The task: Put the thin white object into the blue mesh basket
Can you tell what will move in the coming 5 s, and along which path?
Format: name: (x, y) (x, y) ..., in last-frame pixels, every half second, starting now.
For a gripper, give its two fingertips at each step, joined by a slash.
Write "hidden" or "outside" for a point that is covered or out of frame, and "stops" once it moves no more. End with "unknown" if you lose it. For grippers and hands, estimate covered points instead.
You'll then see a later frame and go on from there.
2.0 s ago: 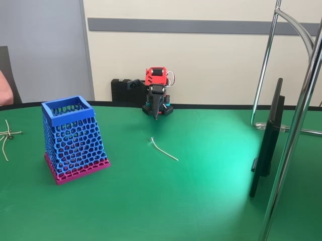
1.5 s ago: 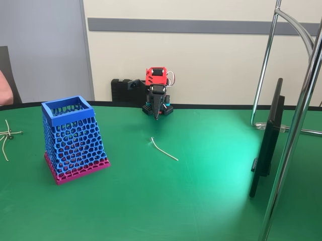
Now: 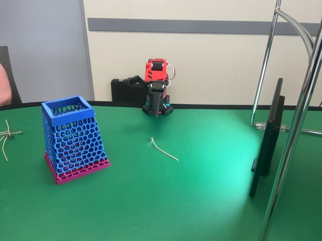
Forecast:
white candle wick with metal tab: (163, 151) (163, 151) (163, 151) (163, 151) (163, 151) (163, 151) (163, 151) (163, 151) (163, 151) (166, 148) (164, 135)
black robot gripper: (155, 116)/(156, 117) (155, 116)/(156, 117) (156, 120)/(157, 120) (157, 124)/(158, 124) (157, 127)/(158, 127) (151, 132)/(158, 130) (148, 137)/(156, 134) (146, 142)/(155, 138) (147, 144)/(155, 140) (150, 142)/(154, 140) (146, 133)/(148, 132)

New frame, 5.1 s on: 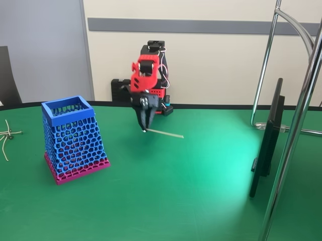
white candle wick with metal tab: (163, 133) (109, 86) (71, 70) (69, 87) (74, 110) (77, 125) stops
black robot gripper: (144, 131)/(147, 130) (87, 80)/(89, 82) (60, 48)/(61, 51) (75, 55)/(75, 58) (98, 71)/(99, 74) (128, 84)/(129, 85) (150, 99)/(151, 100) (157, 110)/(157, 111) (158, 115)/(158, 115) (159, 118)/(160, 118) (159, 119)/(160, 119)

